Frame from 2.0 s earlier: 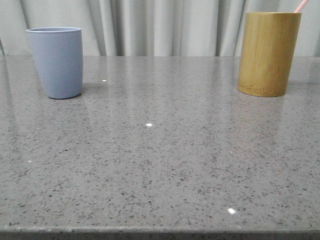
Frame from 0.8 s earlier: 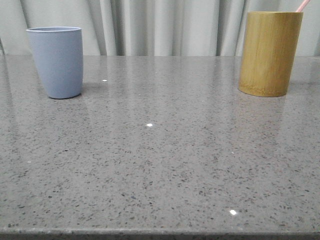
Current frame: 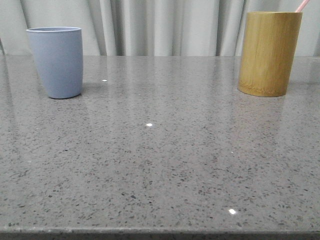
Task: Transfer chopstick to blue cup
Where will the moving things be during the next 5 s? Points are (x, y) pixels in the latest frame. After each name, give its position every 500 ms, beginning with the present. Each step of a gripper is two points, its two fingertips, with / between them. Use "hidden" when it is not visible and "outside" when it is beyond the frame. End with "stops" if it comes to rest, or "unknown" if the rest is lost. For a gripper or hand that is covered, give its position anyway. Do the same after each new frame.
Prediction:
blue cup: (58, 62) (58, 62) (58, 62) (58, 62) (58, 62) (58, 62) (68, 52) (87, 40) (116, 48) (145, 55) (168, 61)
black gripper: outside outside outside outside outside (23, 38)/(64, 38) (35, 28)/(60, 28) (56, 16)/(62, 16) (89, 24)/(94, 24) (121, 33)/(126, 33) (145, 39)/(154, 40)

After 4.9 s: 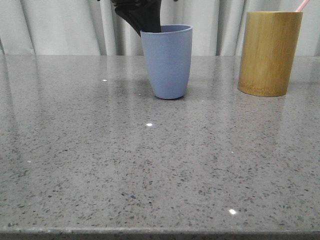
black gripper: (146, 40)/(152, 40) (139, 37)/(164, 39) (135, 35)/(170, 38) outside outside outside outside outside outside outside outside

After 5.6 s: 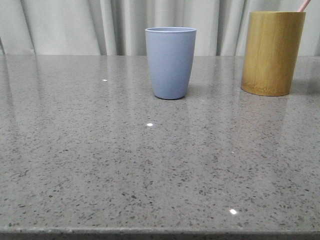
pink chopstick: (291, 25) (305, 2) hidden hidden (185, 4) (189, 21) (190, 28) stops

